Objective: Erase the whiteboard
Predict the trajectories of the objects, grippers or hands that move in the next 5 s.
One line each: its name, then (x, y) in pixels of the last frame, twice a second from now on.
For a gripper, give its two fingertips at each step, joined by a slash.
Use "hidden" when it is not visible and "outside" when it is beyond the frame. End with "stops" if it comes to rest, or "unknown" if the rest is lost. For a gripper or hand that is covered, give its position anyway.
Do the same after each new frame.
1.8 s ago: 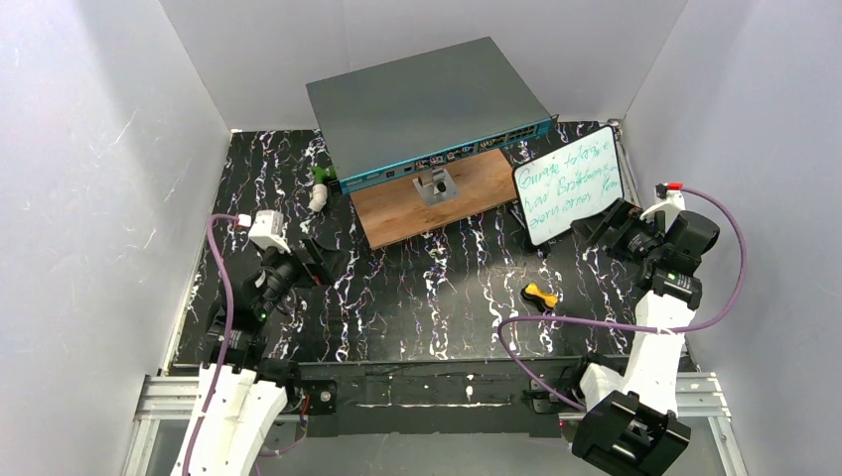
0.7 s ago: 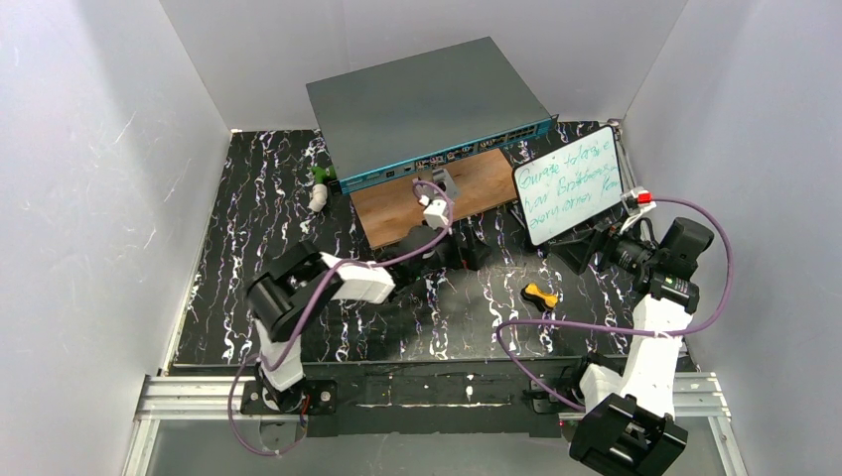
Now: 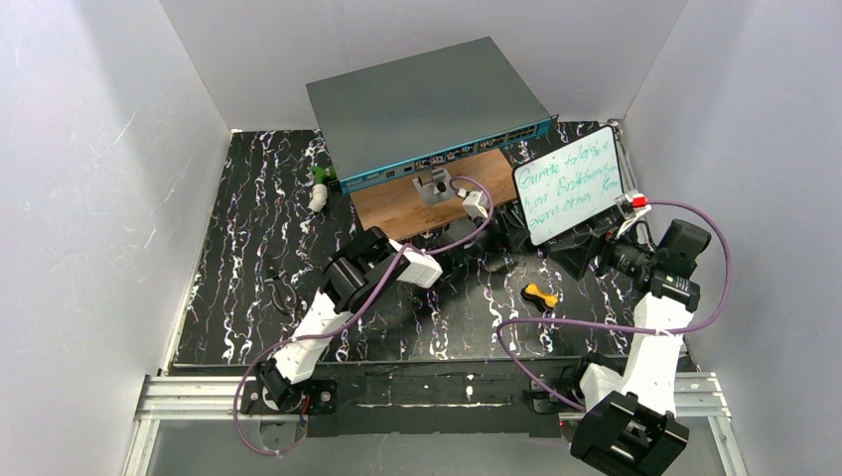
whiteboard with green writing: (568, 185) (568, 185) (566, 185) (562, 188) (556, 192) (554, 193) (547, 196) (541, 199) stops
robot's left gripper: (513, 230)/(529, 232) (535, 222)/(541, 223) (539, 220)/(540, 220) (539, 212)/(540, 213) (531, 220)/(532, 220) (518, 224)/(526, 227) (516, 219)/(519, 220) (510, 225)/(510, 225) (505, 222)/(508, 223) (514, 223)/(516, 224) (518, 226)/(518, 226)

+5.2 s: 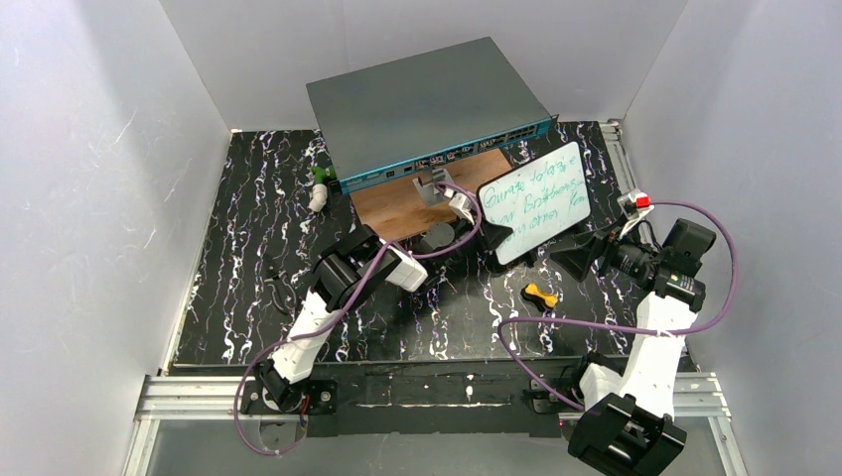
whiteboard with green writing: (533, 202) (528, 204) (523, 195) (500, 209) (470, 233) (440, 259) (428, 279) stops
robot's left gripper: (512, 229)/(512, 229) (506, 228)/(506, 228) (502, 217)/(502, 217) (482, 230)/(482, 230) (440, 262)/(440, 263) (400, 292)/(400, 292) (401, 301)/(401, 301) (398, 301)/(398, 301) (397, 302)/(397, 302) (401, 301)/(401, 301) (408, 303)/(408, 303)
robot's right gripper: (552, 251)/(574, 236) (552, 251)/(574, 236) (551, 252)/(573, 237) (549, 255)/(570, 238) (545, 269)/(566, 244) (540, 294)/(563, 266) (538, 312)/(553, 291) (535, 299)/(549, 285) (538, 300)/(544, 294) (538, 299)/(541, 296) (528, 291)/(530, 286)

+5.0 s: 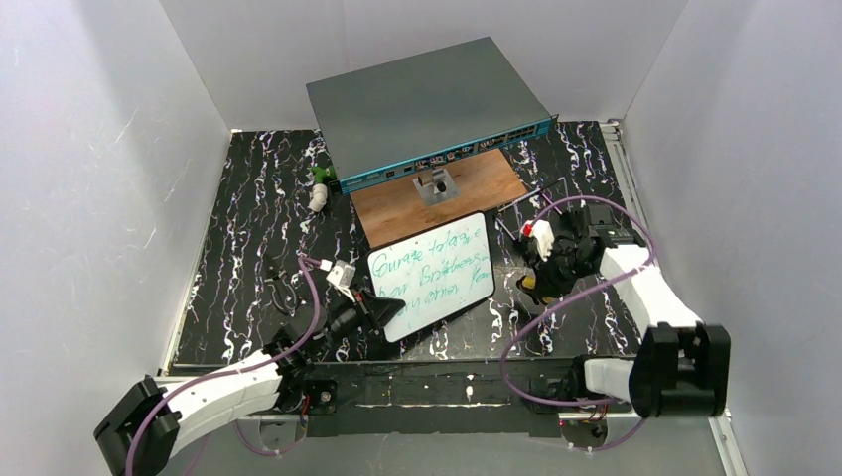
yellow and black eraser: (538, 291) (484, 267) hidden hidden hidden hidden hidden hidden hidden hidden hidden
robot's left gripper: (405, 302)/(405, 302) (419, 298)/(419, 298) (423, 296)/(423, 296) (419, 297)/(419, 297) (418, 298)/(419, 298) stops
robot's right gripper: (534, 293)/(536, 289) (479, 268)/(480, 262) (415, 259)/(416, 252) (408, 249)/(409, 243) (404, 272)/(404, 266) (407, 248)/(408, 242) (402, 258)/(402, 251) (404, 246)/(404, 240) (416, 245)/(416, 239) (415, 262)/(415, 256) (414, 259)/(415, 253)

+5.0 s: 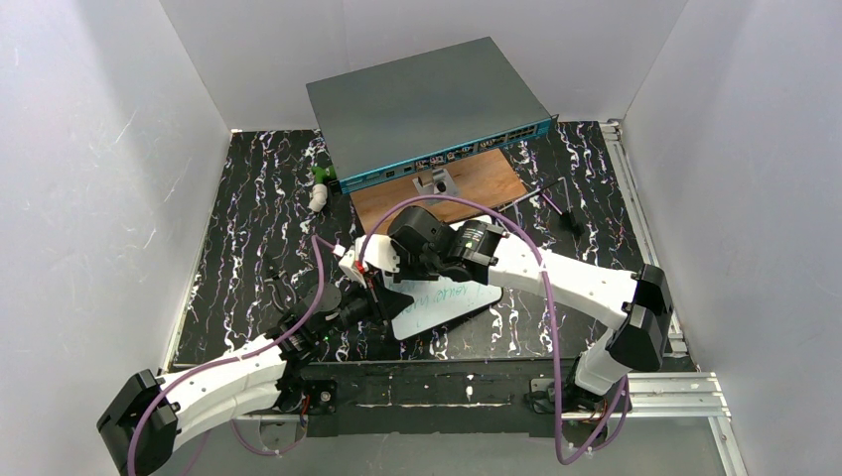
robot's right gripper: (414, 264)/(414, 258) (415, 256)/(416, 250) (423, 273)/(423, 268) (421, 260)/(421, 254) (409, 284)/(408, 278) (414, 276)/(414, 270) (415, 275)/(415, 269) (414, 273)/(414, 267) (411, 278)/(411, 272) (412, 274)/(412, 268) (412, 281)/(412, 275)

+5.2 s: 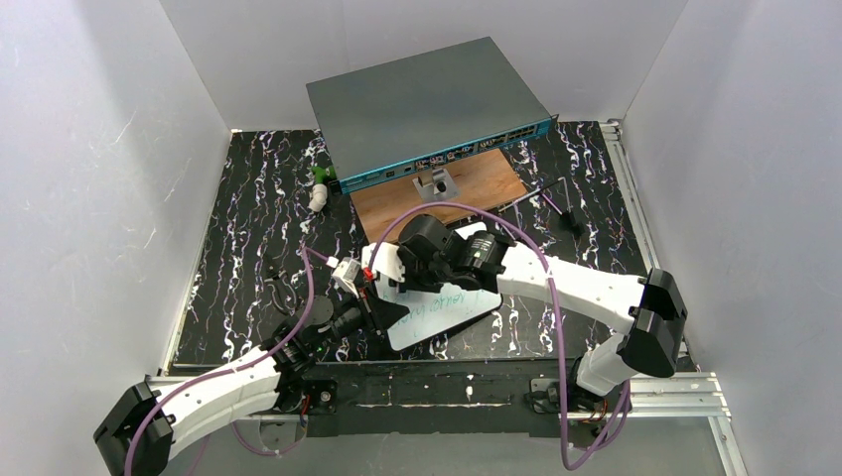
robot's right gripper: (412, 280)/(412, 274) (418, 265)/(419, 259) (426, 260)/(427, 255) (425, 273)/(425, 267) (433, 253)/(434, 247) (427, 273)/(427, 267) (433, 261)/(433, 256) (436, 278)/(436, 272) (434, 283)/(433, 277) (431, 270)/(431, 265) (431, 283)/(430, 278)

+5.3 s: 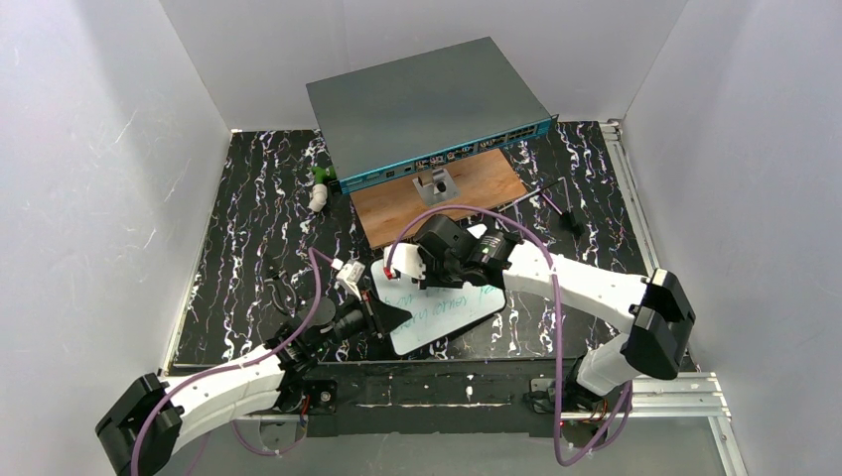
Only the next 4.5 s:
robot's right gripper: (440, 276)/(440, 270) (436, 265)/(438, 260) (435, 265)/(436, 259) (437, 265)/(438, 260) (434, 255)/(435, 250) (433, 281)/(434, 276) (451, 263)/(452, 258) (427, 259)/(428, 254) (441, 283)/(442, 278) (456, 272)/(458, 266)

